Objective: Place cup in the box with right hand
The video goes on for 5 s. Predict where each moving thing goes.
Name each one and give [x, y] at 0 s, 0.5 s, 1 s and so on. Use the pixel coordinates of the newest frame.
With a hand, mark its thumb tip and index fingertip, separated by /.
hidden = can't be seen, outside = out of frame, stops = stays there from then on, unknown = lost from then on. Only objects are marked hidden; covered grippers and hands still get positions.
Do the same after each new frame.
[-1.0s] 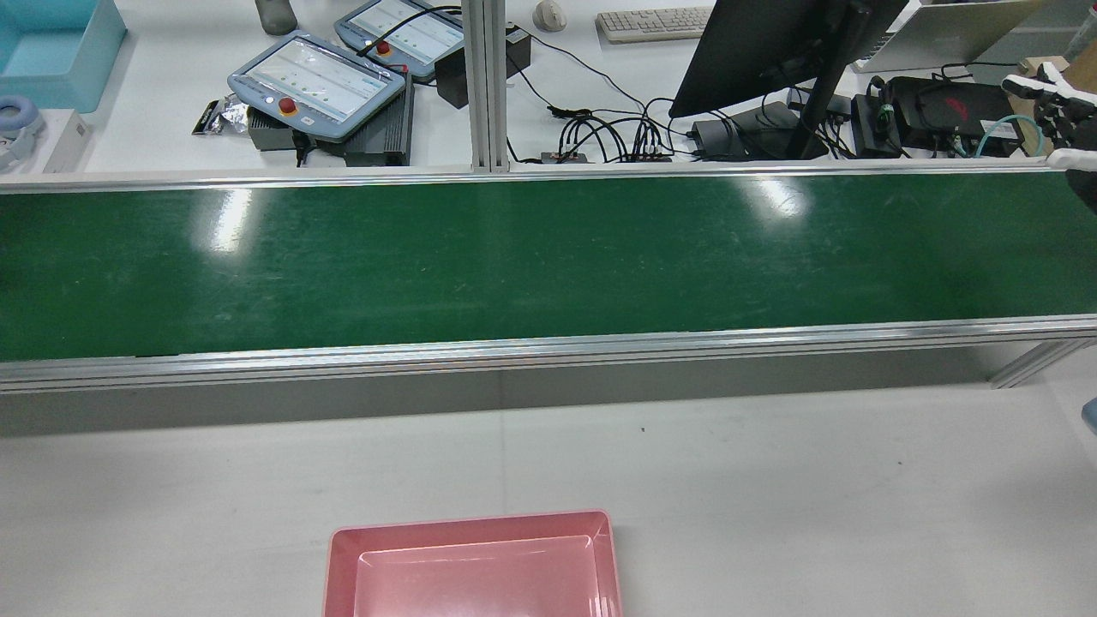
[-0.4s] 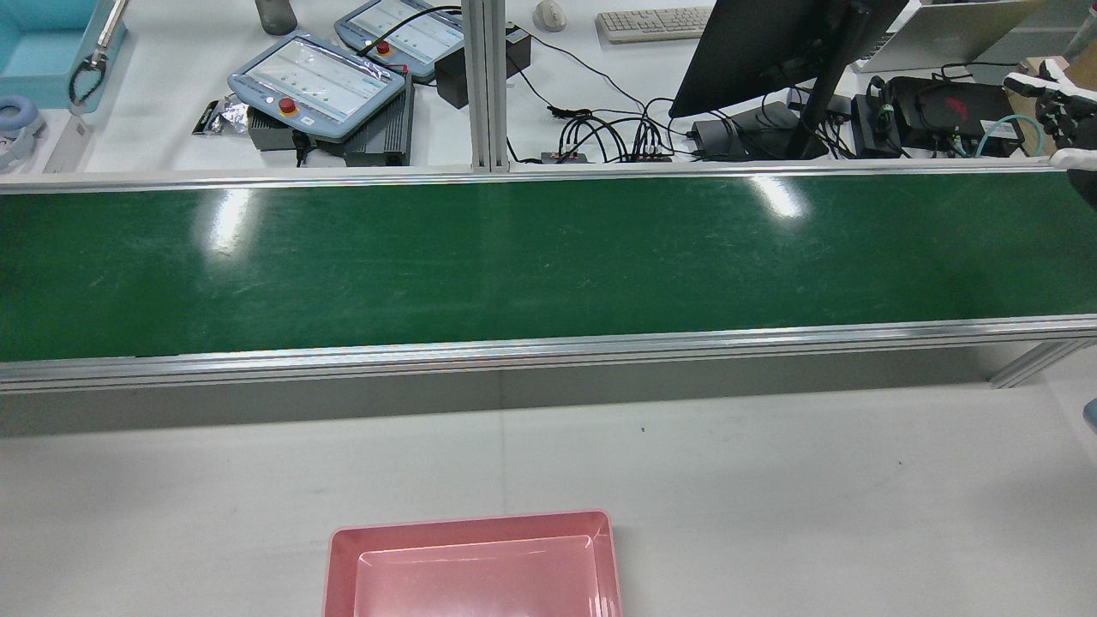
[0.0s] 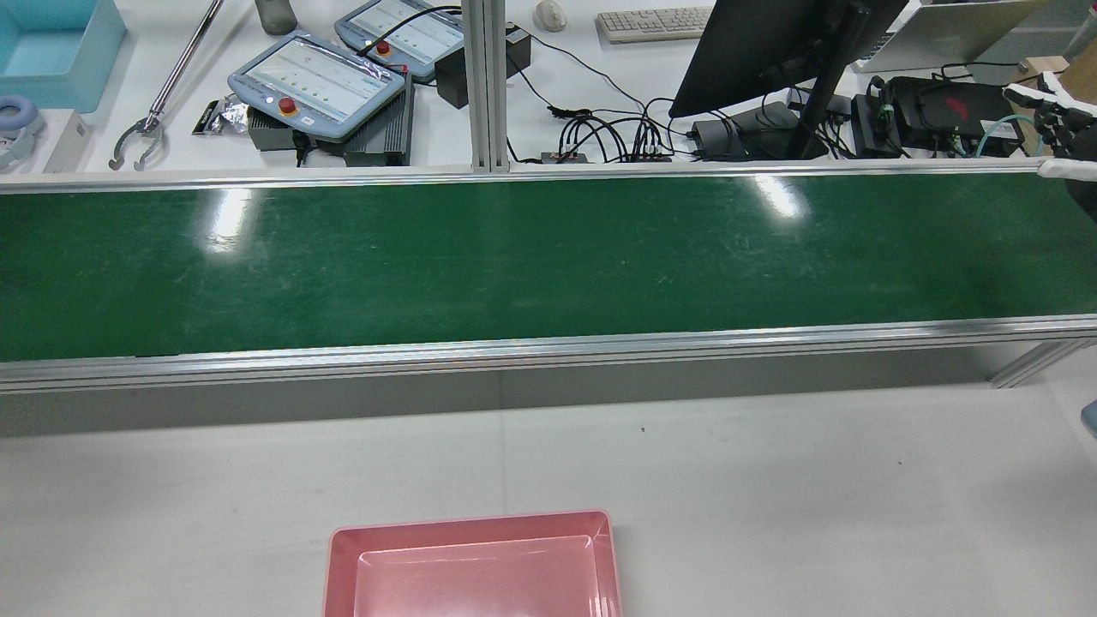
blue plastic cup: hidden [2, 257] [108, 229] [233, 226] [330, 222] [431, 220] [538, 217] [650, 214] [752, 211] [819, 210] [931, 208]
white and black robot hand: [1040, 168]/[1004, 89] [1030, 171]/[1003, 95] [1015, 175]/[988, 99] [1039, 182]/[1005, 98] [1046, 188]/[1009, 103] [1048, 195]/[1016, 104] [1045, 203]/[1012, 111] [1038, 214]/[1003, 122] [1022, 227]/[987, 136] [1007, 233]/[975, 145] [984, 241]/[955, 160]

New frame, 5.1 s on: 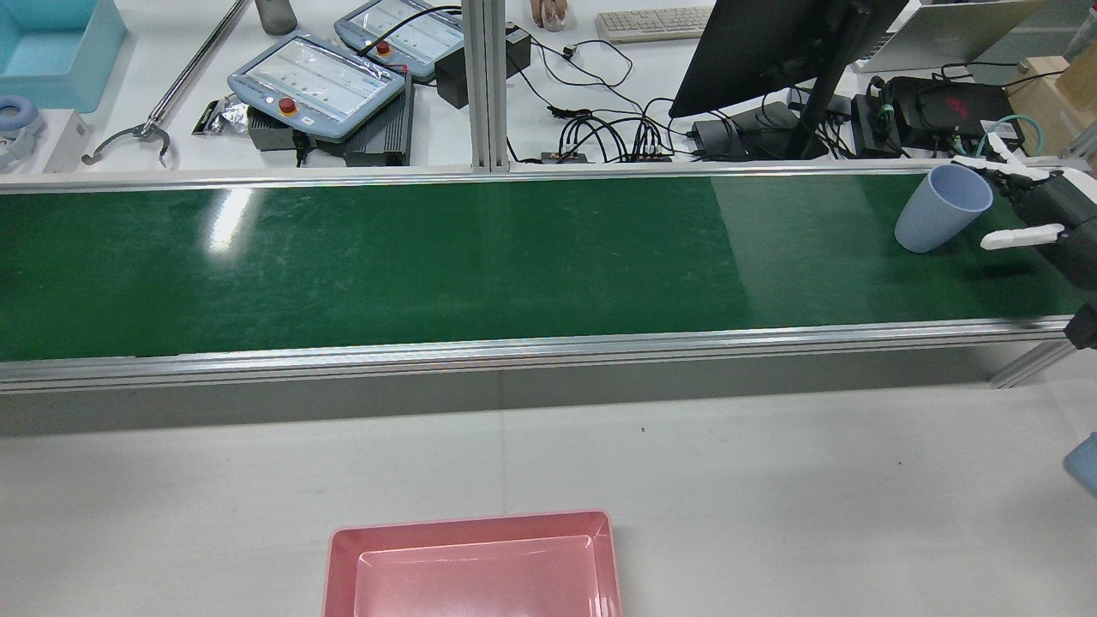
blue plastic cup: [943, 207] [1002, 201] [1026, 179] [1027, 127] [898, 128] [652, 343] [568, 501] [564, 511] [558, 529] [545, 593] hidden
white and black robot hand: [982, 242]/[953, 161] [971, 222]/[962, 163] [972, 198]/[960, 141] [973, 151]/[964, 84] [843, 160]/[826, 90] [617, 400]/[573, 318] [538, 564]/[477, 474] [535, 579]/[465, 464] [536, 589]/[457, 448] [571, 571]/[478, 390] [728, 277]/[681, 146]
human hand on the right: outside outside outside outside outside outside outside outside [663, 3]/[680, 22] [652, 3]/[662, 22] [634, 3]/[648, 28]

